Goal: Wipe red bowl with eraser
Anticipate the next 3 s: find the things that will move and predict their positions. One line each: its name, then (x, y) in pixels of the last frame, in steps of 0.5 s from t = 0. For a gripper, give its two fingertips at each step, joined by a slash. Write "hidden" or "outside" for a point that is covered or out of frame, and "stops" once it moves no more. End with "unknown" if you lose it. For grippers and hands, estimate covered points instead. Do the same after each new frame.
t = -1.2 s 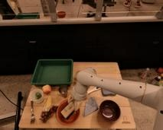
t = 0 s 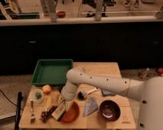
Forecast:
white and black eraser: (59, 112) (63, 115) (70, 116) (70, 112) (68, 109) (64, 110) (65, 112)
robot's right gripper: (62, 109)/(61, 108) (66, 113)/(65, 112) (73, 113)/(72, 112) (74, 108)/(73, 107) (72, 107)/(71, 106) (66, 107)/(65, 106) (67, 110)/(66, 109)

